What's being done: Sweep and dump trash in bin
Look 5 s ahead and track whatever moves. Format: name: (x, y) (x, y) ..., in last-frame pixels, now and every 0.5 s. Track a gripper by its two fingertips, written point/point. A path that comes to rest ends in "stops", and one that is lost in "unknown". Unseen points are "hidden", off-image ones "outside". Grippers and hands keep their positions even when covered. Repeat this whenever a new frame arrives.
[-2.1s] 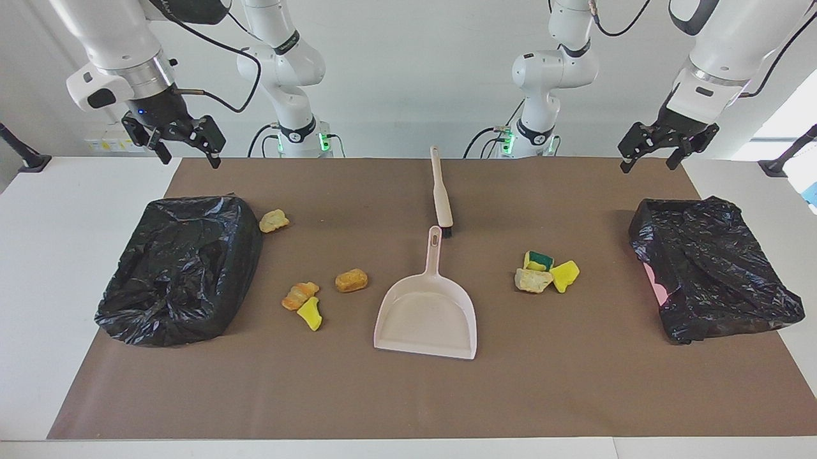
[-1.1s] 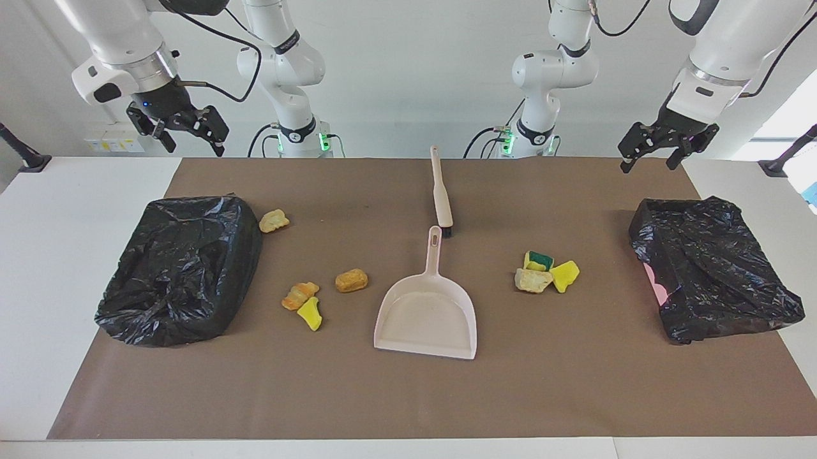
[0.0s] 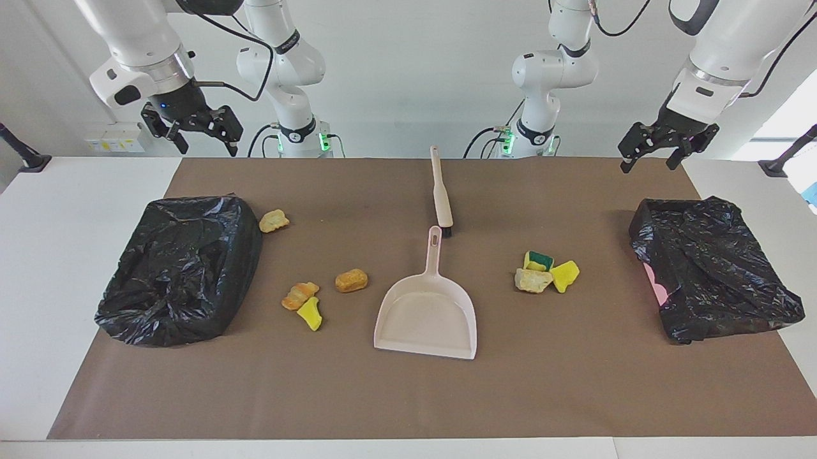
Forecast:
pale pink dustpan: (426, 310) (426, 310) (426, 310) (426, 310) (426, 310) (426, 310) (424, 309) (418, 313) (406, 303) (406, 295) (409, 287)
robot's left gripper: (627, 169)/(669, 166) (627, 169)/(669, 166) (627, 169)/(669, 166) (627, 169)/(669, 166) (627, 169)/(669, 166) (626, 169)/(668, 165) (622, 171)/(666, 169) (596, 179)/(638, 179) (530, 169)/(569, 174) (483, 166)/(519, 168) (441, 169)/(473, 170)
robot's right gripper: (211, 166)/(257, 167) (281, 210)/(322, 212) (346, 241)/(385, 245) (397, 247)/(433, 253) (416, 253)/(451, 258) (418, 254)/(446, 258) (419, 258)/(436, 260) (415, 261)/(427, 262) (394, 248)/(406, 247) (364, 251)/(374, 244) (347, 255)/(353, 245)

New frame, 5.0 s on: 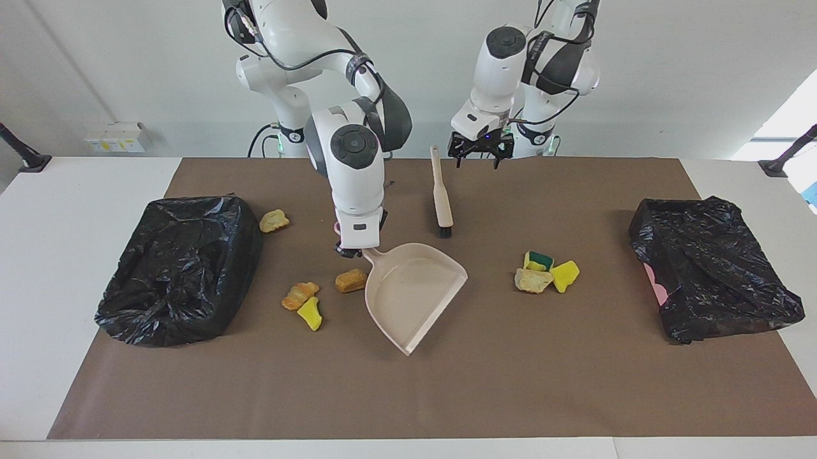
pale pink dustpan: (410, 288) (395, 269) (387, 260) (385, 256) (393, 256) (410, 258) (422, 259) stops
beige hand brush with black bristles: (442, 196) (442, 196) (441, 197) (445, 199) (487, 210) (563, 237) (604, 260) (575, 267) (532, 260) (472, 242) (451, 236)
yellow sponge piece: (564, 274) (564, 274) (564, 274) (564, 274) (564, 274) (564, 274) (564, 274) (555, 274) (514, 271) (451, 253) (428, 247)
green and yellow sponge piece: (537, 261) (537, 261) (537, 261) (537, 261) (537, 261) (537, 261) (537, 261) (531, 261) (499, 255) (457, 238) (440, 232)
pale bread-like chunk: (532, 280) (532, 280) (532, 280) (532, 280) (532, 280) (532, 280) (532, 280) (526, 282) (495, 287) (456, 289) (447, 287)
robot's left gripper: (442, 168)/(474, 169) (425, 175)/(454, 176) (429, 176)/(450, 177) (439, 178)/(447, 178) (488, 182)/(497, 183) (563, 204)/(573, 204) (597, 231)/(606, 231) (565, 241)/(574, 241) (521, 233)/(530, 233) (465, 217)/(473, 219) (443, 210)/(451, 212)
robot's right gripper: (348, 255)/(354, 245) (339, 255)/(341, 244) (335, 260)/(336, 248) (333, 256)/(334, 245) (336, 257)/(337, 245) (374, 251)/(375, 241) stops

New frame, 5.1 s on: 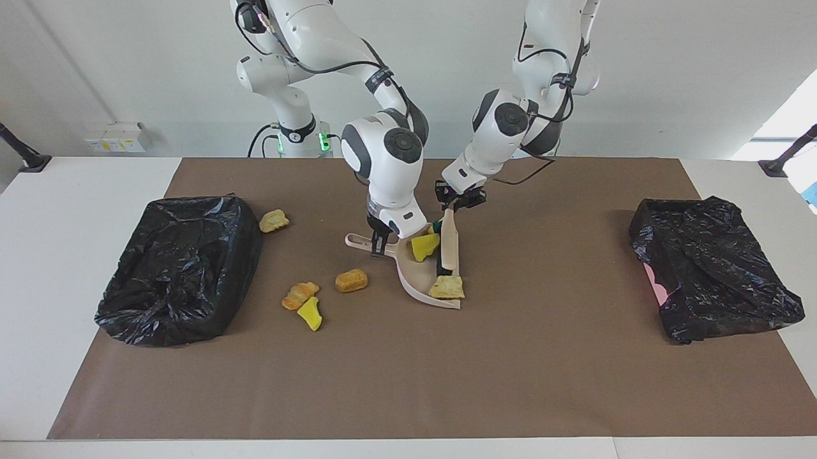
pale pink dustpan: (421, 261) (421, 261) (421, 261) (421, 261) (420, 262) (414, 266) (417, 273) (417, 276) (411, 281) (386, 280) (358, 278)
beige hand brush with black bristles: (448, 236) (465, 243) (487, 263) (481, 262) (466, 255) (457, 244) (454, 230) (460, 213) (469, 198) (456, 197) (439, 199)
yellow sponge piece: (425, 246) (431, 258) (431, 259) (431, 259) (423, 260) (411, 259) (412, 263) (413, 266) (407, 271) (382, 270) (354, 268)
green and yellow sponge piece: (437, 231) (443, 238) (462, 257) (462, 261) (450, 256) (439, 246) (445, 255) (451, 267) (448, 274) (423, 271) (395, 268)
pale bread-like chunk: (447, 287) (449, 287) (449, 286) (448, 287) (443, 287) (429, 291) (429, 297) (427, 300) (422, 306) (397, 307) (368, 306)
robot's left gripper: (444, 211)/(452, 212) (464, 220)/(472, 221) (485, 237)/(494, 237) (476, 238)/(485, 238) (451, 226)/(460, 227) (445, 216)/(454, 217) (446, 198)/(455, 199) (457, 172)/(467, 173) (459, 164)/(468, 164) (436, 167)/(444, 167) (427, 176)/(435, 176)
robot's right gripper: (375, 255)/(377, 245) (375, 255)/(377, 245) (375, 255)/(377, 245) (375, 255)/(377, 245) (374, 256)/(376, 246) (366, 259)/(369, 249) (371, 266)/(374, 256) (368, 269)/(371, 259) (357, 277)/(360, 267) (327, 278)/(330, 266) (287, 273)/(291, 261)

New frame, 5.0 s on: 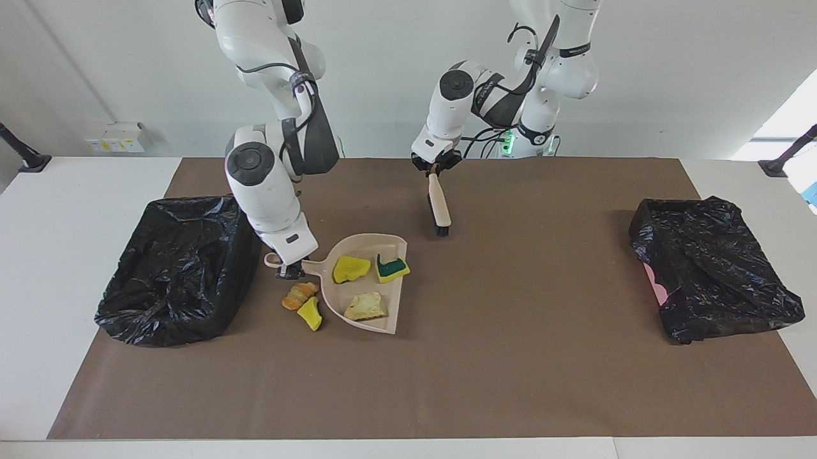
pale pink dustpan: (355, 278) (311, 271) (253, 257) (204, 243) (159, 232) (132, 223) (122, 209) (110, 194) (117, 192) (151, 197) (208, 209)
yellow sponge piece: (351, 268) (305, 262) (247, 248) (198, 233) (157, 222) (140, 217) (153, 213) (164, 213) (176, 217) (198, 227) (205, 232)
green and yellow sponge piece: (392, 268) (346, 262) (288, 249) (241, 236) (198, 228) (176, 227) stops
pale bread-like chunk: (365, 306) (316, 300) (256, 286) (209, 271) (165, 260) (146, 257) (168, 261) (180, 261) stops
robot's left gripper: (427, 176)/(435, 176) (425, 182)/(433, 181) (423, 184)/(433, 184) (424, 195)/(454, 191) (472, 225)/(502, 218) (530, 233)/(563, 229) (585, 216)/(620, 215) (611, 184)/(651, 184) (630, 149)/(674, 149) stops
robot's right gripper: (283, 272)/(288, 260) (231, 265)/(236, 253) (177, 253)/(183, 241) (112, 229)/(119, 217) (65, 213)/(72, 201) (60, 201)/(68, 189) (58, 181)/(67, 170) (38, 156)/(48, 146) (40, 153)/(50, 143) (76, 161)/(85, 151) (137, 179)/(146, 169)

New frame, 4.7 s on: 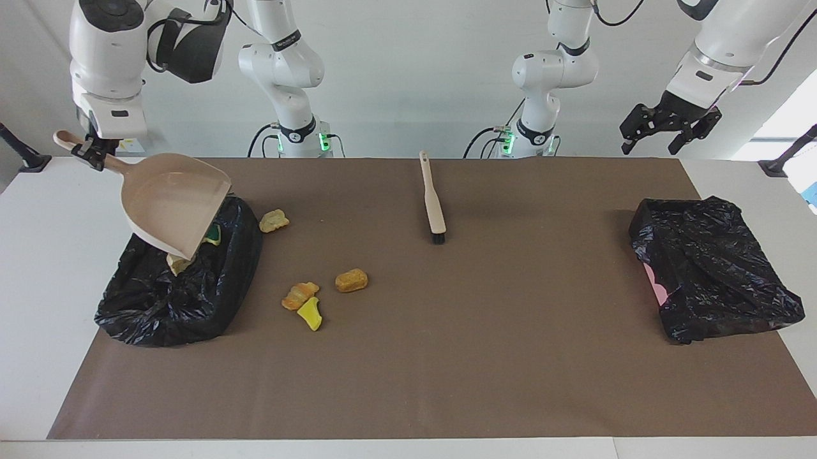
pale pink dustpan: (166, 199) (230, 215) (290, 241) (348, 273) (395, 293) (420, 304) (430, 309) stops
robot's left gripper: (627, 151)/(671, 151) (627, 152)/(671, 152) (626, 153)/(669, 153) (624, 154)/(667, 154) (624, 154)/(667, 154) (624, 154)/(667, 154) (624, 154)/(667, 154) (627, 159)/(671, 159) (606, 196)/(652, 198) (517, 230)/(559, 233) (438, 252)/(476, 254)
robot's right gripper: (97, 168)/(106, 158) (162, 186)/(170, 177) (234, 209)/(244, 200) (302, 240)/(312, 233) (362, 246)/(373, 242) (407, 255)/(420, 254) (426, 256)/(440, 257) (415, 236)/(451, 238) (402, 194)/(438, 195) (407, 175)/(439, 174) (412, 178)/(442, 175)

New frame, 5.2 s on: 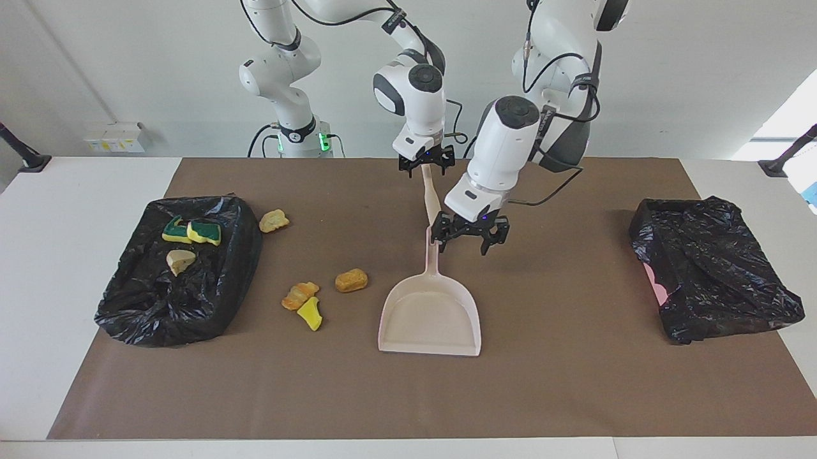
pale pink dustpan: (430, 309) (430, 309) (430, 309) (431, 310) (436, 313) (470, 294) (472, 275) stops
beige hand brush with black bristles: (433, 203) (433, 203) (431, 203) (394, 204) (359, 207) (302, 201) (282, 189) (282, 187) (308, 212) (313, 216) (284, 203)
small tan food scrap: (273, 221) (273, 221) (273, 221) (273, 221) (273, 221) (273, 221) (273, 221) (275, 226) (283, 241) stops
robot's left gripper: (430, 253)/(467, 255) (420, 248)/(454, 250) (417, 250)/(449, 251) (428, 254)/(440, 255) (474, 253)/(486, 257) (518, 238)/(529, 246) stops
robot's right gripper: (415, 181)/(440, 179) (421, 183)/(437, 182) (422, 182)/(430, 182) (390, 176)/(398, 177) (341, 177)/(349, 180) (307, 166)/(315, 170) (293, 150)/(300, 155) (301, 167)/(308, 170) (327, 191)/(335, 194) (321, 182)/(329, 186) (292, 171)/(300, 175)

